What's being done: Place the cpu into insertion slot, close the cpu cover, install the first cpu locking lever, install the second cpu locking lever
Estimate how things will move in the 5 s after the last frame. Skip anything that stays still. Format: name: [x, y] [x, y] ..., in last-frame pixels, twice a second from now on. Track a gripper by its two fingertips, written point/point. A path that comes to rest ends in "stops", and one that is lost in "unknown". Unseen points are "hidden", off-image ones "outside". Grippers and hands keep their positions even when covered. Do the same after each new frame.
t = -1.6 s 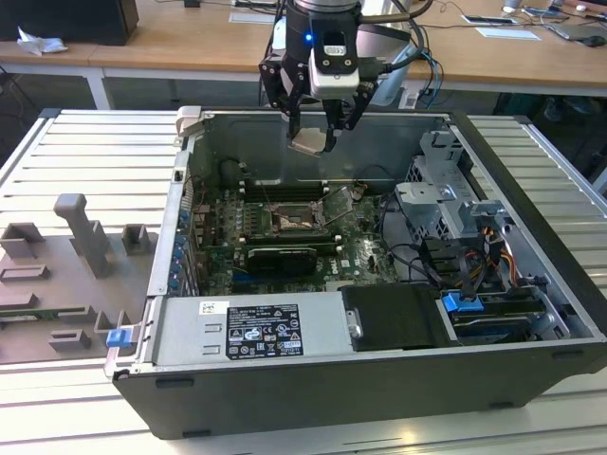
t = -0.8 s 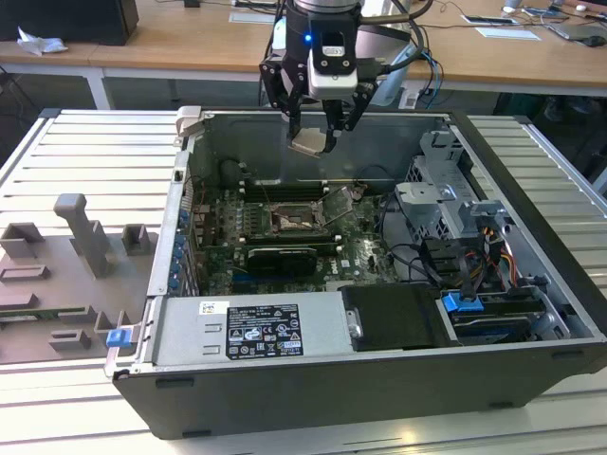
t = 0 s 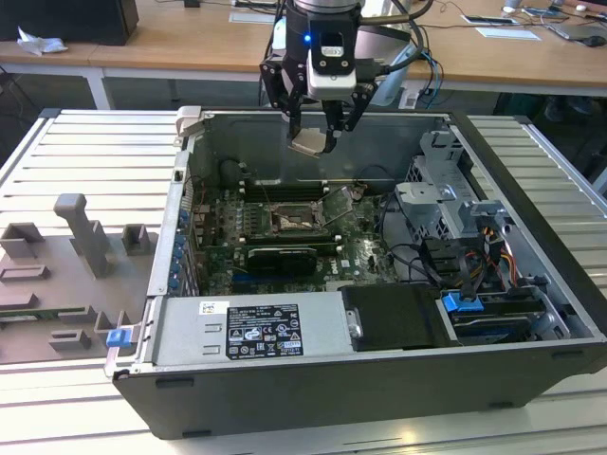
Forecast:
silver cpu chip: [309, 143] [309, 144] [309, 144] [309, 145] [309, 145] [309, 149] [309, 153] [309, 156] [309, 158] stops
gripper: [327, 151]/[297, 141] [327, 151]/[297, 141] [327, 152]/[297, 141] [327, 153]/[298, 141] [327, 155]/[300, 142] [326, 159]/[300, 145] [325, 164]/[302, 149] [325, 168]/[304, 152] [324, 170]/[305, 152] [323, 172]/[306, 153] [321, 175]/[306, 156]

